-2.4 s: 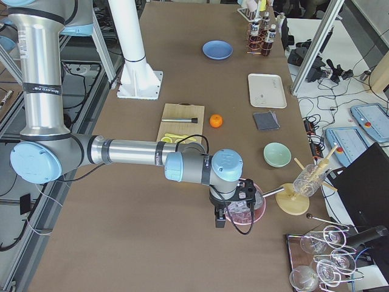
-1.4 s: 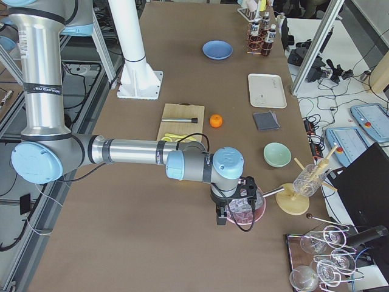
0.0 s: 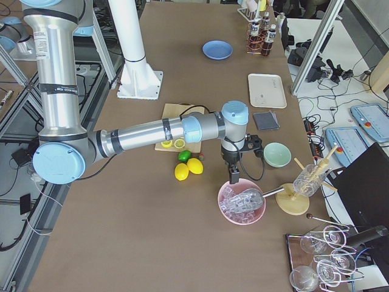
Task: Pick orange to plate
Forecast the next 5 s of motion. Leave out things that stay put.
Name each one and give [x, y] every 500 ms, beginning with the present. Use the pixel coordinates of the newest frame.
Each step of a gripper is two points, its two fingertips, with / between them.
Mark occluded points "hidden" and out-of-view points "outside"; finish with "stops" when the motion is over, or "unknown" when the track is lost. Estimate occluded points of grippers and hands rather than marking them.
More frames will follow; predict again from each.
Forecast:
blue plate: [218, 50] [218, 50] [218, 50] [217, 50] [217, 50] [216, 51] [217, 53] [224, 59] [221, 71] [219, 82] hidden
robot's left gripper: [227, 3]/[224, 6] [221, 22]/[218, 25] [215, 37]/[213, 39] [215, 40]/[213, 43] [215, 43]/[214, 45] [216, 45]/[215, 46] [218, 46]/[218, 46] [222, 58]/[222, 58] [216, 77]/[216, 77] [217, 75]/[217, 77] [225, 48]/[225, 51]
robot's right gripper: [227, 165]/[232, 182] [228, 151]/[232, 168] [228, 148]/[231, 165] [227, 148]/[230, 165] [227, 148]/[230, 165] [226, 148]/[230, 165] [226, 148]/[230, 165] [226, 147]/[230, 164] [226, 147]/[230, 164] [227, 143]/[231, 160] [231, 119]/[233, 133]

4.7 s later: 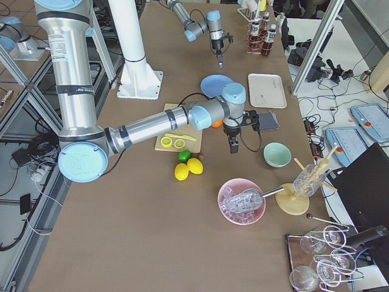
orange: [216, 120] [216, 120] [216, 120] [216, 120] [216, 120] [216, 117] [217, 107] [218, 95] [219, 84] stops
robot's left gripper: [220, 67]/[220, 70] [227, 35]/[226, 38] [226, 11]/[223, 15] [221, 3]/[217, 7] stops
robot's right gripper: [229, 135]/[233, 151] [229, 110]/[230, 123] [222, 107]/[223, 119] [218, 111]/[218, 122] [217, 117]/[218, 128] [215, 115]/[215, 125] [221, 95]/[220, 103] [224, 82]/[221, 90] [219, 83]/[216, 90] stops

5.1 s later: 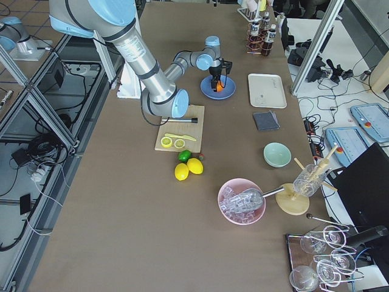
robot's left gripper: [218, 3]/[215, 8] [218, 4]/[214, 8] [216, 4]/[214, 8] [216, 1]/[214, 5] outside stops
robot's right gripper: [218, 84]/[216, 91] [226, 76]/[223, 85] [238, 95]/[238, 106] [239, 136]/[243, 151] [232, 175]/[233, 194] [226, 204]/[224, 226] [226, 206]/[223, 227] [226, 204]/[224, 225] stops

